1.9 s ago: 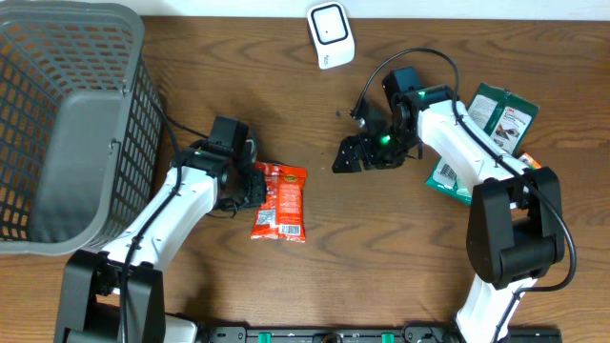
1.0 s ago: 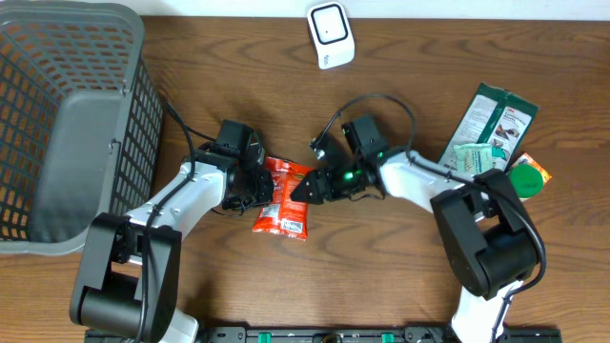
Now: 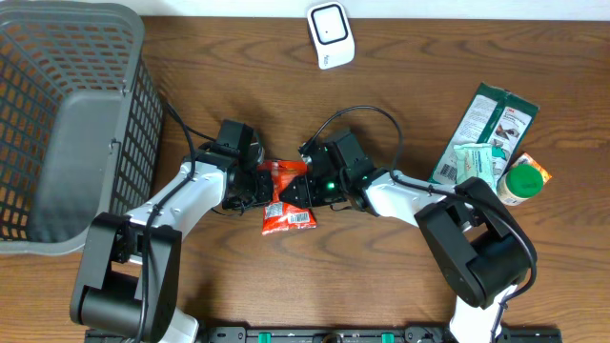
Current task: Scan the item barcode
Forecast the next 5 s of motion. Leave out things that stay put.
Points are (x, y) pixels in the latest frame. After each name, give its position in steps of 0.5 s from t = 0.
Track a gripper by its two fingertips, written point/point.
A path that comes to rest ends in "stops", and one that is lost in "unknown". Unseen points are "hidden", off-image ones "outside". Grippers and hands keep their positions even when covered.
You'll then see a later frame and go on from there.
red snack packet: (287, 196) (305, 185) (361, 167) (373, 166) (356, 173) (351, 176) (347, 178) (347, 182) (344, 183) (345, 186) (346, 189)
robot's left gripper: (263, 201)/(269, 200) (242, 191)/(260, 188) (203, 184)/(241, 175) stops
robot's right gripper: (280, 199)/(291, 198) (290, 198)/(292, 197) (377, 169)/(380, 168) (384, 168)/(387, 166) (329, 192)/(348, 178) (360, 167)/(363, 166) (349, 217)/(349, 217) (343, 192)/(343, 192) (365, 206)/(365, 206) (355, 195)/(356, 195) (336, 195)/(337, 195)

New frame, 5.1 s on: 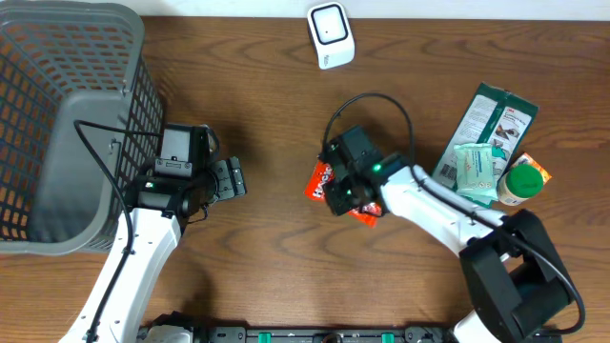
red snack packet: (345, 191) (344, 190) (344, 190) (344, 190) (346, 183) (351, 145) (353, 98) (345, 114) (342, 129) (343, 137) (343, 134)
robot's right gripper: (330, 200)/(332, 199) (310, 199)/(333, 185) (338, 185)/(360, 166) (336, 196)/(356, 177) (342, 188)/(347, 184) (342, 154)/(342, 154) (353, 88)/(353, 88) outside (325, 52)/(349, 47) (336, 124)/(361, 116) (337, 138)/(352, 134)

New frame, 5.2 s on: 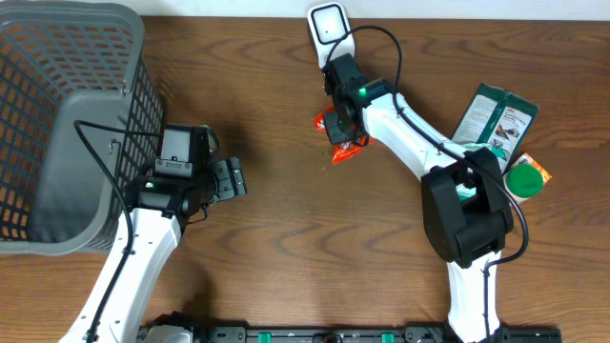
red snack packet: (343, 131) (347, 69) (340, 40) (332, 21) (331, 16) (346, 22) (394, 57) (439, 99) (440, 125) (442, 152) (440, 151)
robot's right gripper: (343, 130)/(344, 130) (349, 64)/(350, 64) (351, 12)/(352, 12) (340, 22)/(340, 22) (333, 4)/(333, 4) (343, 5)/(343, 5) (401, 34)/(402, 34) (465, 127)/(465, 127) (463, 150)/(495, 153) (457, 136)/(487, 141) (441, 140)/(447, 140)

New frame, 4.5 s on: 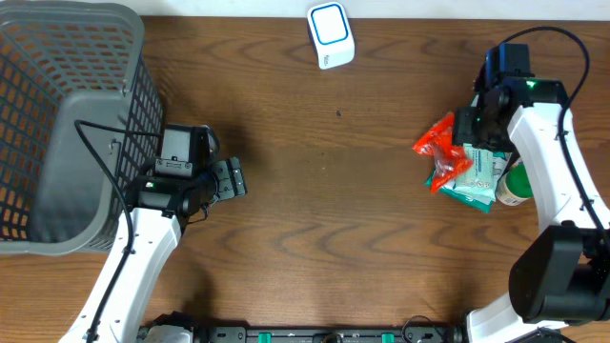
robot's right gripper: (457, 136)/(487, 141) (441, 140)/(447, 140) (437, 154)/(443, 154) (422, 131)/(466, 130) (422, 131)/(466, 131) (422, 131)/(466, 131) (422, 131)/(466, 131) (443, 111)/(496, 107) (497, 125)/(570, 122) (494, 198)/(567, 197) (497, 185)/(572, 185)

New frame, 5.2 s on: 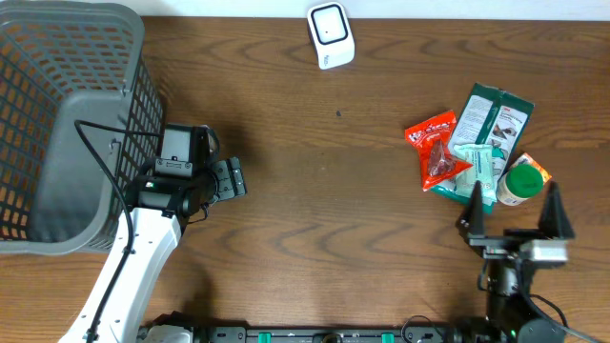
robot's left gripper: (200, 184)/(239, 176) (200, 184)/(239, 176) (200, 184)/(239, 176) (200, 184)/(239, 176) (200, 184)/(239, 176) (174, 174)/(219, 168) (120, 241)/(171, 239) (100, 234)/(154, 235) (117, 182)/(167, 189) (160, 186)/(200, 184) (166, 196)/(207, 194)
robot's right gripper: (481, 182)/(549, 181) (446, 190)/(500, 187) (441, 195)/(493, 192) stops

